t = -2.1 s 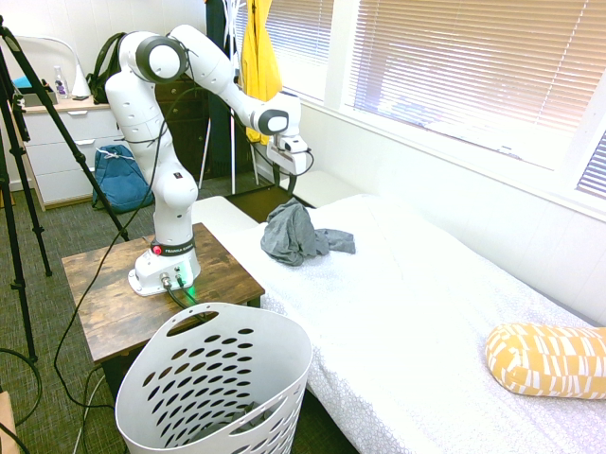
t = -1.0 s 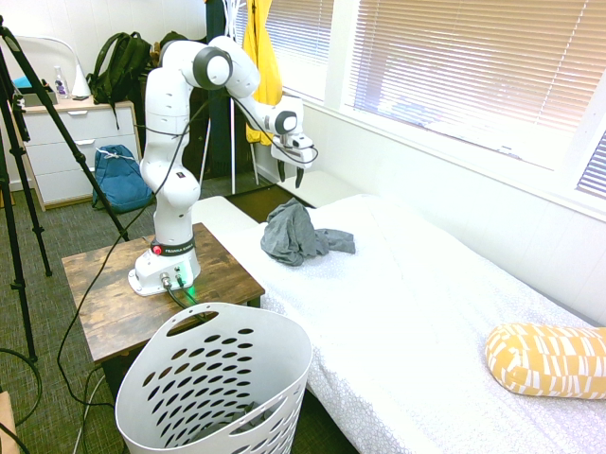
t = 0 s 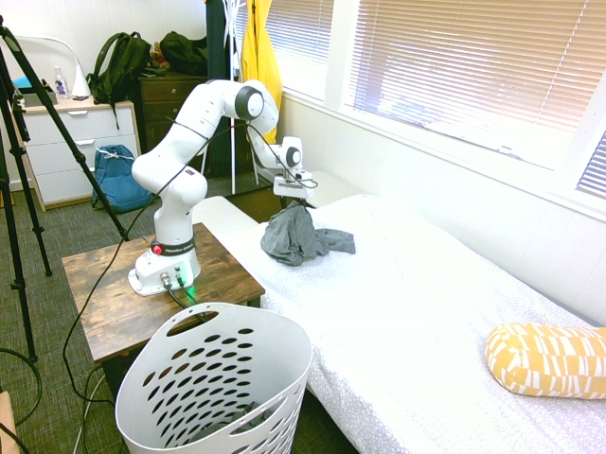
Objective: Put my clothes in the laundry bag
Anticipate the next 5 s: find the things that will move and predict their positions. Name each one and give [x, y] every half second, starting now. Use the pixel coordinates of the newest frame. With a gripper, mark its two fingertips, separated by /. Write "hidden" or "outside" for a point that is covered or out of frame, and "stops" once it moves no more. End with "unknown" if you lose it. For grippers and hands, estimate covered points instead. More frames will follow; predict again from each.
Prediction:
grey shirt: [299, 236] [299, 238] [300, 238] [301, 238] [309, 223] [321, 202] [318, 200] [283, 236] [253, 275] [250, 308] [249, 338]
gripper: [303, 217]/[290, 215] [303, 223]/[290, 221] [300, 224]/[293, 223] [300, 222]/[298, 222] [309, 190]/[309, 190] [326, 153]/[325, 153] [329, 131]/[328, 132] [298, 148]/[297, 148] [252, 202]/[251, 202] [228, 252]/[228, 251] [231, 294]/[230, 294]

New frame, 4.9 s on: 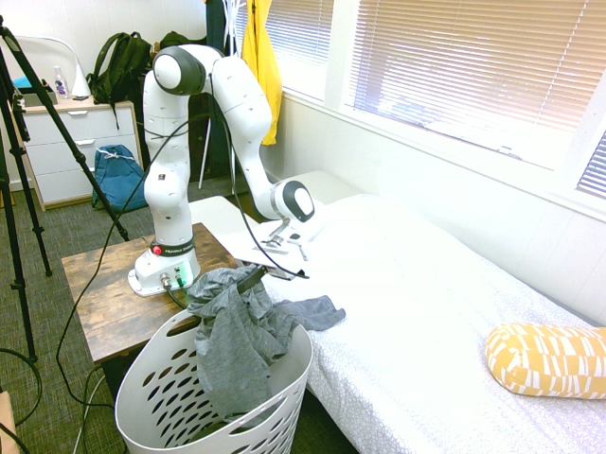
grey shirt: [248, 336] [258, 350] [269, 364] [269, 364] [269, 364] [269, 364] [269, 364] [270, 357] [271, 344] [266, 334] [244, 342]
gripper: [232, 291]/[231, 291] [230, 304]/[226, 303] [261, 309]/[250, 307] [296, 283]/[275, 282] [291, 310]/[272, 307] [301, 315]/[282, 314] [296, 317]/[285, 317] [287, 308]/[285, 308] [289, 262]/[289, 262] [277, 219]/[277, 219] [235, 247]/[235, 247]

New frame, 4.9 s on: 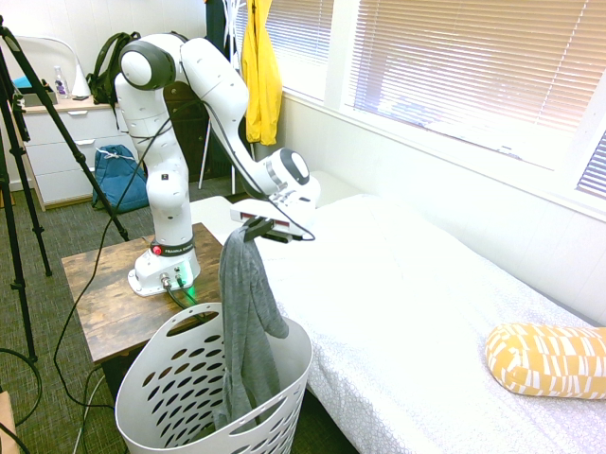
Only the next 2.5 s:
grey shirt: [247, 337] [235, 357] [238, 361] [236, 382] [234, 403] [232, 423]
gripper: [243, 234]/[243, 234] [240, 272]/[240, 272] [250, 280]/[240, 278] [281, 313]/[262, 310] [306, 314]/[289, 314] [345, 233]/[334, 230]

